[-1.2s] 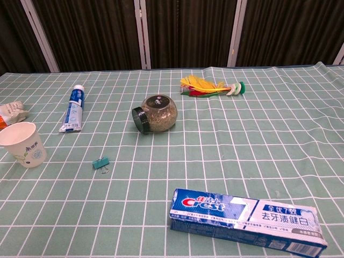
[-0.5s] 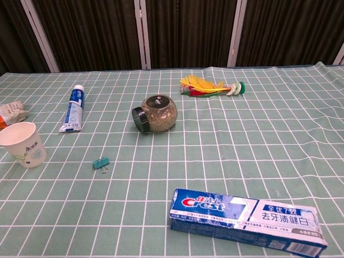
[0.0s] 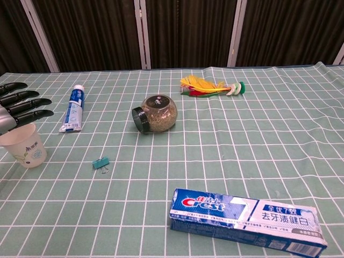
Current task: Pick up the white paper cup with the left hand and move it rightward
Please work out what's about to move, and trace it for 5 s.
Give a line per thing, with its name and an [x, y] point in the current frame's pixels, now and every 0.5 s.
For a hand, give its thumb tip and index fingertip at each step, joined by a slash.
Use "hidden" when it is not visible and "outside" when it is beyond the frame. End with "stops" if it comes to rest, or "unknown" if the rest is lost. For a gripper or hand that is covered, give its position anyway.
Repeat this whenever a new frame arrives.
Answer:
white paper cup: [23, 145] [23, 145] [25, 142] [28, 133] [34, 124] [46, 133] [49, 132] [49, 132] [50, 131] [51, 129] [71, 106]
left robot hand: [1, 146]/[53, 113] [5, 156]/[51, 128] [15, 155]/[40, 132] [26, 145]/[37, 124] [35, 137]/[44, 111] [34, 145]/[54, 97] [31, 147]/[62, 102] [40, 151]/[71, 118] [47, 148]/[71, 122] [51, 142]/[69, 119] [73, 110]/[75, 82]

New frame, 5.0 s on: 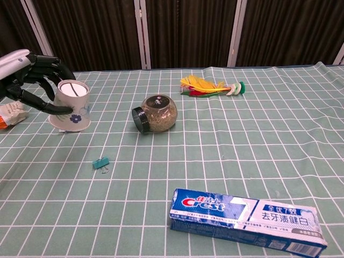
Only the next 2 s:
white paper cup: [71, 106] [87, 125] [96, 144] [96, 155] [97, 157]
left robot hand: [73, 110]/[75, 82] [84, 125]/[88, 102] [94, 144]/[99, 113] [73, 142]/[81, 93] [30, 119]/[38, 55]

